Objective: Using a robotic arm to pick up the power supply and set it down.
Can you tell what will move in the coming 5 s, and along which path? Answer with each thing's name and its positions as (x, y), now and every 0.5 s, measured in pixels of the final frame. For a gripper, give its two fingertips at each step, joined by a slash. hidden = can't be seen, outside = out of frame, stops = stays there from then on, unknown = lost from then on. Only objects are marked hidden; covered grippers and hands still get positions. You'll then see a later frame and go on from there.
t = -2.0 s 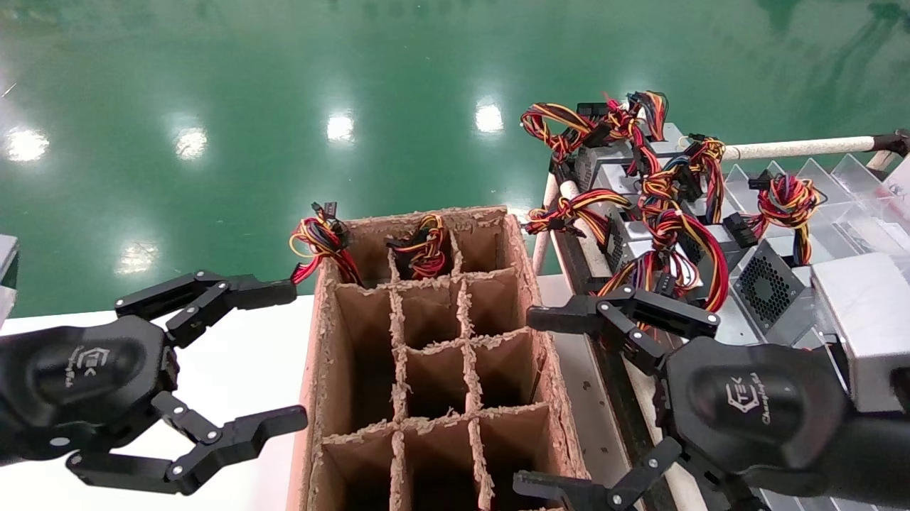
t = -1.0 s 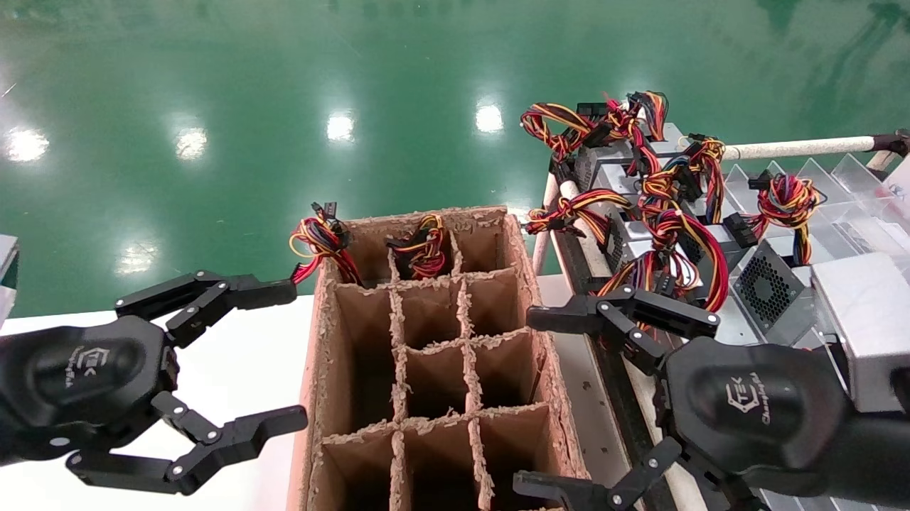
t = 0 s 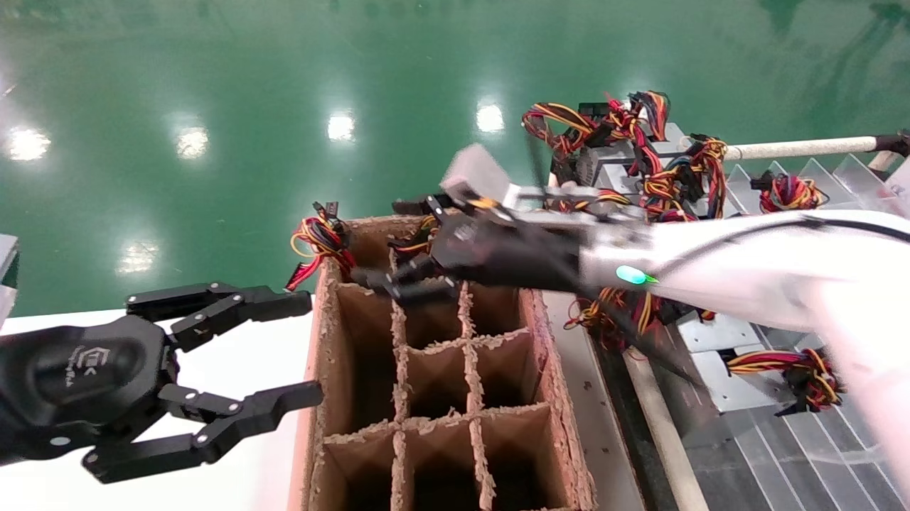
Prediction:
grey power supply with coloured cables: (355, 278) (355, 278) (355, 278) (355, 278) (355, 278) (360, 271) (375, 215) (444, 85) (628, 66) (771, 138) (869, 173)
cardboard box with dividers: (435, 380) (435, 380) (435, 380) (436, 380) (436, 378) (421, 373) (394, 367) (384, 363) stops
robot's left gripper: (313, 391)/(307, 299) (323, 362)/(319, 319) (325, 344)/(324, 334) stops
robot's right gripper: (362, 278)/(392, 223) (306, 264)/(342, 214) (275, 276)/(312, 228) (274, 266)/(300, 233) (299, 252)/(309, 239) (316, 218)/(320, 212) (332, 95)/(336, 91) outside outside outside outside

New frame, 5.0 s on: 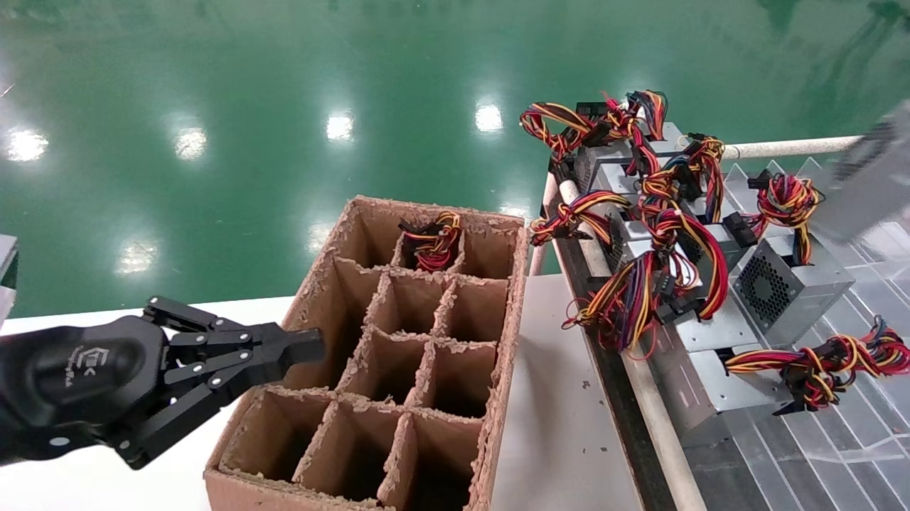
grey power supply with coloured cables: (869, 173) (853, 145) (788, 150) (783, 156) (782, 156) (795, 160) (808, 165) (787, 162) (767, 159) (755, 158) (745, 155)
robot's right gripper: outside outside (853, 13)/(859, 8) (815, 37)/(819, 32) (796, 48)/(799, 42) (824, 58)/(828, 52) (870, 48)/(875, 43) (799, 48)/(802, 43) (758, 76)/(762, 71) (758, 87)/(762, 82) (776, 52)/(792, 32)

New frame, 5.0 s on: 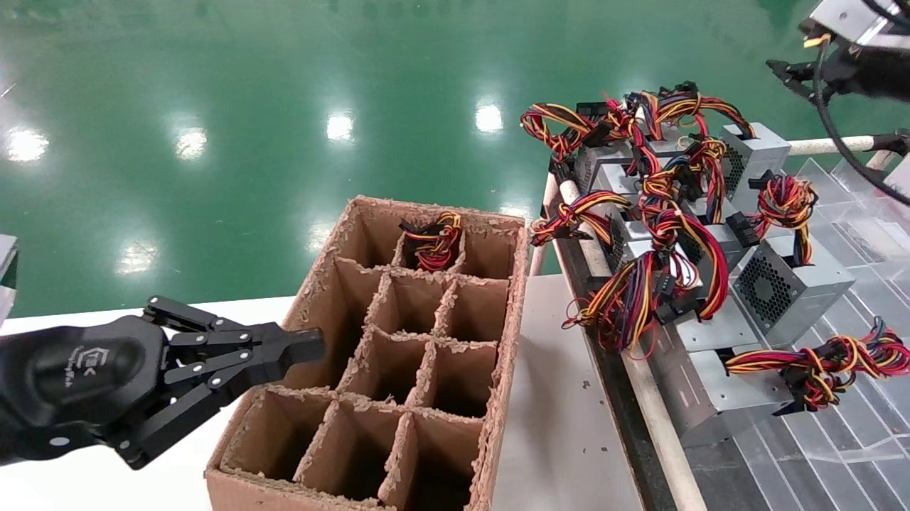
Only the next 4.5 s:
robot's left gripper: (325, 342)/(324, 336) (325, 342)/(324, 336) (325, 342)/(324, 336) (324, 349)/(323, 330) (321, 372)/(316, 311) (308, 399)/(302, 293) (301, 410)/(295, 288) stops
robot's right gripper: (776, 52)/(792, 32) (729, 56)/(766, 15) (604, 137)/(643, 90) (543, 206)/(576, 151) (520, 333)/(540, 248) outside/(529, 380) outside/(529, 375) (528, 502)/(529, 367) stops

